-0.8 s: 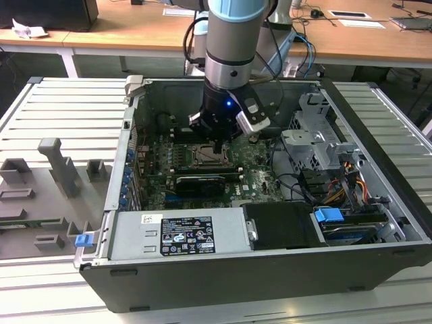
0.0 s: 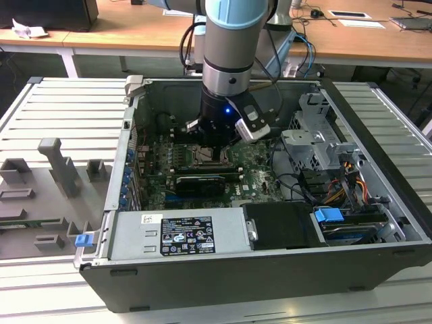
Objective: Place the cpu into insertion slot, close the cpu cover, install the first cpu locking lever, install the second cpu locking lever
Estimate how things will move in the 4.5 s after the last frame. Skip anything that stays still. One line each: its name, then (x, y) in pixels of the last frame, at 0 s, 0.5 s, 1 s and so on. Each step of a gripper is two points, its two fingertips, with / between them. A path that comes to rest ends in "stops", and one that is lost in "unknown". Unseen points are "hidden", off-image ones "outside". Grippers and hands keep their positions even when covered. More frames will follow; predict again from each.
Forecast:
gripper: (216, 160)/(215, 160) (210, 161)/(209, 161) (202, 164)/(202, 164) (200, 167)/(200, 167) (196, 170)/(196, 170) (193, 169)/(193, 169) (191, 169)/(191, 169) (191, 168)/(191, 168) (191, 166)/(191, 166) (191, 158)/(191, 158)

